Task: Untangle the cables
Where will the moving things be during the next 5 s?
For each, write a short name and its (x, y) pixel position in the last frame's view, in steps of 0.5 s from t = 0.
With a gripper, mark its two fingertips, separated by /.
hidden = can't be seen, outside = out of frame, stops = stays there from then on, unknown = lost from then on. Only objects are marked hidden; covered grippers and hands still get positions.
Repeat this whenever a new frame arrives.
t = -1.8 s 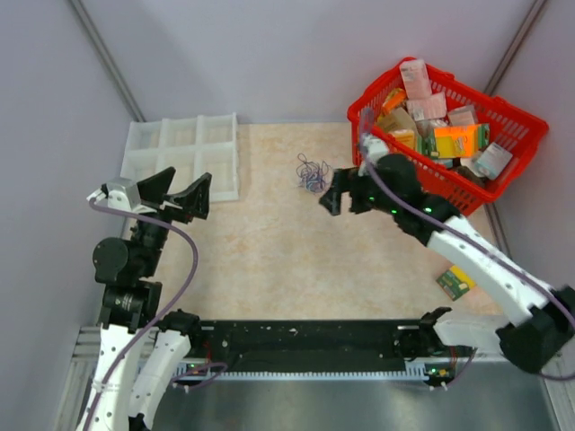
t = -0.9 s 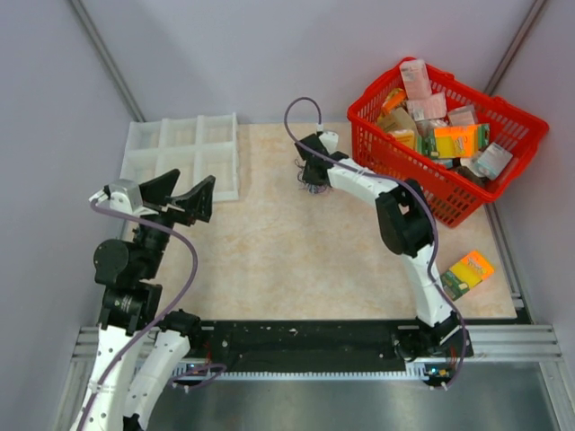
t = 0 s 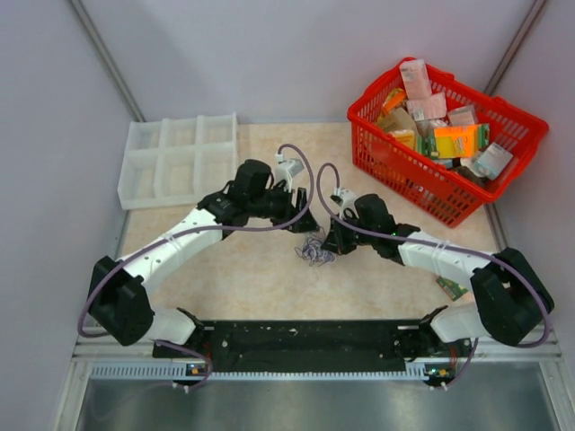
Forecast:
white cable: (314, 249) (315, 248) (314, 250) (314, 251) (314, 252) (315, 252) (315, 251) (315, 250) (315, 250) (313, 249) (306, 234)
robot's left gripper: (305, 223)/(318, 228) (304, 237)/(317, 242) (307, 229)/(321, 234) (322, 236)/(327, 238) (319, 237)/(328, 240) (316, 237)/(325, 241) (315, 229)/(321, 232) (310, 228)/(322, 232) (319, 234)/(319, 234) (323, 223)/(323, 223) (325, 213)/(325, 213)

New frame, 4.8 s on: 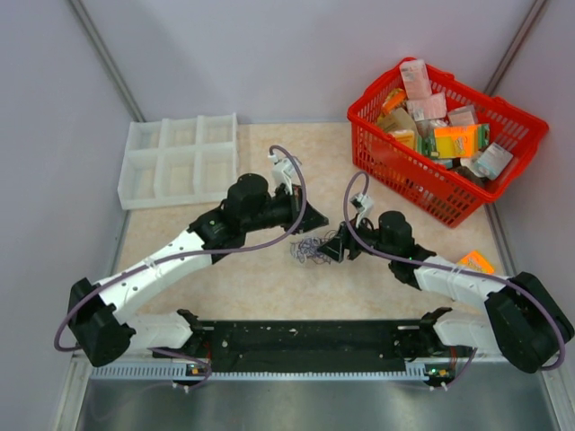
white cable: (311, 245) (298, 218) (276, 219) (274, 221) (269, 214) (251, 197) (234, 182) (230, 168) (200, 175) (198, 208) (207, 239)
blue cable: (310, 249) (314, 235) (299, 245) (277, 268) (274, 280) (259, 273) (268, 288) (264, 291) (265, 279) (267, 275) (276, 270)
dark purple cable: (312, 249) (320, 238) (313, 251) (285, 271) (284, 277) (268, 275) (273, 286) (271, 288) (272, 280) (273, 278) (282, 273)
pink cable: (311, 251) (318, 240) (306, 256) (280, 278) (282, 284) (267, 278) (272, 289) (270, 290) (272, 282) (273, 279) (283, 273)
robot's left gripper: (328, 221)/(328, 221) (272, 179)/(272, 179) (266, 168)/(266, 168) (272, 168)/(272, 168) (267, 157)/(267, 157) (246, 131)/(246, 131) (199, 108)/(199, 108) (201, 92)/(201, 92) (129, 108)/(129, 108) (191, 158)/(191, 158) (206, 229)/(206, 229)
robot's right gripper: (318, 247)/(328, 241) (341, 238)/(349, 238) (327, 244)/(344, 237) (285, 241)/(295, 222) (267, 260)/(278, 243) (297, 242)/(297, 242) (291, 239)/(307, 231) (243, 267)/(261, 262) (325, 227)/(340, 232) (283, 243)/(298, 240) (254, 275)/(266, 273)

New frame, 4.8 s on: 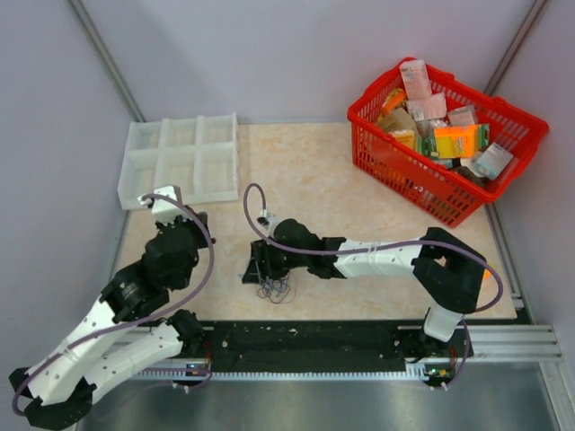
white cable: (207, 239) hidden hidden hidden hidden hidden hidden hidden (210, 170) (212, 171) (215, 172)
blue cable: (268, 277) (293, 255) (305, 251) (318, 248) (321, 247) stops
dark purple cable: (274, 281) (299, 257) (312, 254) (325, 250) stops
pink cable: (274, 281) (300, 256) (314, 252) (328, 249) (331, 248) stops
robot's left gripper: (205, 213)/(205, 213) (221, 241)/(221, 241) (225, 248)/(225, 248) (228, 268)/(232, 265) (219, 288)/(245, 272) (248, 287)/(253, 285) (225, 202)/(225, 202) (217, 154)/(217, 154) (206, 151)/(206, 151) (227, 166)/(227, 166) (215, 169)/(226, 160)
robot's right gripper: (244, 279)/(256, 275) (304, 246)/(317, 249) (326, 229)/(342, 228) (314, 228)/(329, 223) (320, 234)/(336, 229) (322, 230)/(337, 225) (326, 233)/(342, 228) (333, 228)/(349, 224) (333, 230)/(349, 227) stops

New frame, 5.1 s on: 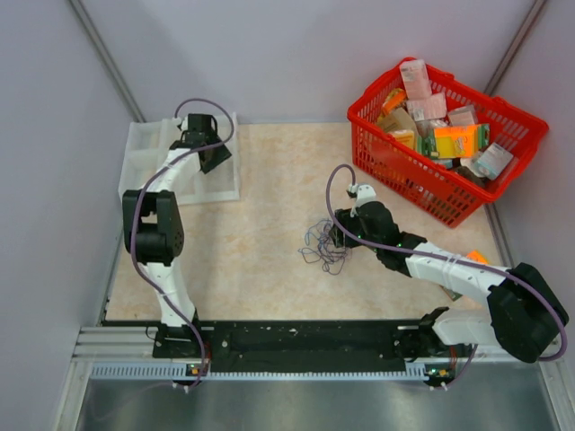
robot's left gripper: (214, 166)/(226, 157) (221, 158)/(235, 146) (223, 155)/(229, 149) (226, 157)/(231, 153) (227, 157)/(227, 157) (222, 172)/(228, 168) (211, 159)/(223, 149) (218, 160)/(225, 148) (224, 162)/(226, 158) (214, 168)/(214, 168) (208, 163)/(221, 146)

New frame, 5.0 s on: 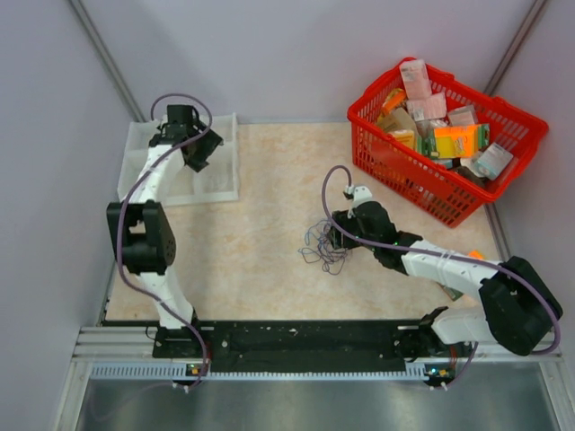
blue cable: (321, 242) (321, 242) (321, 242) (322, 241) (319, 233) (277, 206) (213, 200) (199, 199) (210, 205) (200, 197) (173, 180)
dark purple cable: (328, 247) (327, 248) (327, 248) (327, 248) (328, 248) (331, 247) (336, 241) (346, 241) (335, 246) stops
pink cable: (331, 245) (330, 245) (330, 244) (330, 244) (330, 242) (335, 239) (343, 237) (352, 237) (338, 241) (327, 241) (323, 239)
robot's left gripper: (208, 163)/(221, 145) (281, 233)/(295, 229) (301, 235)/(311, 234) (309, 240)/(310, 240) (315, 224)/(315, 224) (217, 167)/(217, 167) (160, 162)/(160, 162) (130, 162)/(130, 162) (189, 162)/(189, 162) (177, 157)/(177, 157) (93, 147)/(93, 147)
robot's right gripper: (328, 234)/(344, 230) (319, 242)/(339, 236) (325, 248)/(339, 246) (324, 249)/(337, 247) (332, 245)/(333, 245) (342, 243)/(342, 243) (356, 239)/(356, 239) (372, 233)/(373, 234) (299, 248)/(315, 233) (260, 250)/(265, 242) (317, 222)/(323, 222)

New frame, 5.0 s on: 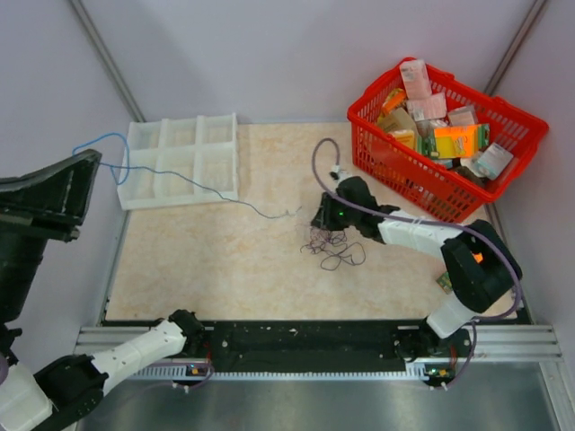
blue cable: (172, 178) (177, 218) (233, 239) (228, 251) (224, 256) (212, 242) (196, 221) (180, 179) (172, 167) (172, 171) (184, 149)
robot's left gripper: (99, 146)/(99, 146) (167, 151)/(167, 151) (226, 204)/(226, 204) (229, 252)/(232, 251) (218, 248)/(247, 235) (217, 263)/(235, 244) (206, 230)/(206, 230) (173, 165)/(173, 165) (178, 159)/(178, 159) (178, 168)/(178, 168) (185, 139)/(185, 139)
robot's right gripper: (311, 224)/(317, 223) (340, 227)/(350, 228) (336, 224)/(345, 224) (333, 237)/(341, 236) stops

